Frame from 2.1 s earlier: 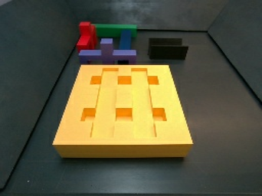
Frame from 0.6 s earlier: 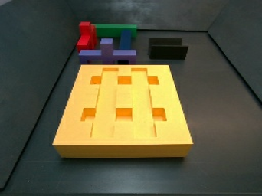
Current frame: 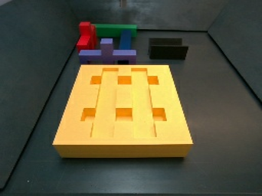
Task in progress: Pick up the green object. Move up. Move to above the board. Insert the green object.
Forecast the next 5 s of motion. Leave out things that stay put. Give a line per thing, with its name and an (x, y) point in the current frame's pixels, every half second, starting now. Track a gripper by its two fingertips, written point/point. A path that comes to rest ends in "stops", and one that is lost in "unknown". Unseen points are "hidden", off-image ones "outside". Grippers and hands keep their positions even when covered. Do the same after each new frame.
green rectangular bar: (112, 31) (112, 31) (112, 31) (112, 31) (112, 31) (112, 31) (112, 31) (113, 31) (113, 31) (113, 29) (113, 20)
robot gripper: (124, 7)/(121, 2) (119, 14)/(118, 7) (114, 20)/(115, 13) (112, 25)/(114, 18) (113, 30)/(114, 23) (111, 33)/(113, 26) (109, 33)/(111, 27) (110, 32)/(111, 28) (110, 32)/(111, 29) (109, 30)/(111, 27) (109, 25)/(111, 22)

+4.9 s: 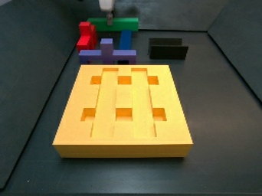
green rectangular bar: (113, 25) (111, 0) hidden hidden hidden hidden hidden (109, 0) (96, 23) (92, 53) (99, 75)
robot gripper: (109, 25)/(111, 22) outside outside outside outside outside outside outside (111, 18)/(82, 17) (107, 46)/(81, 45) (113, 71)/(88, 69)

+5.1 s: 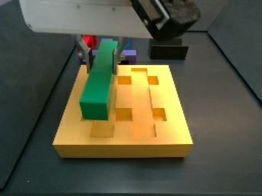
green rectangular bar: (101, 79) (103, 87) (103, 92) (105, 95) (106, 97) (105, 99) (104, 99) (104, 99) (104, 99) (104, 99) (106, 101)
robot gripper: (115, 75)/(90, 74) (116, 84)/(91, 82) (116, 89)/(92, 87) (117, 91)/(94, 89) (119, 92)/(95, 91) (117, 94)/(94, 93) (117, 95)/(93, 93) (117, 94)/(94, 93) (117, 94)/(94, 92) (117, 94)/(94, 92) (118, 96)/(95, 95)

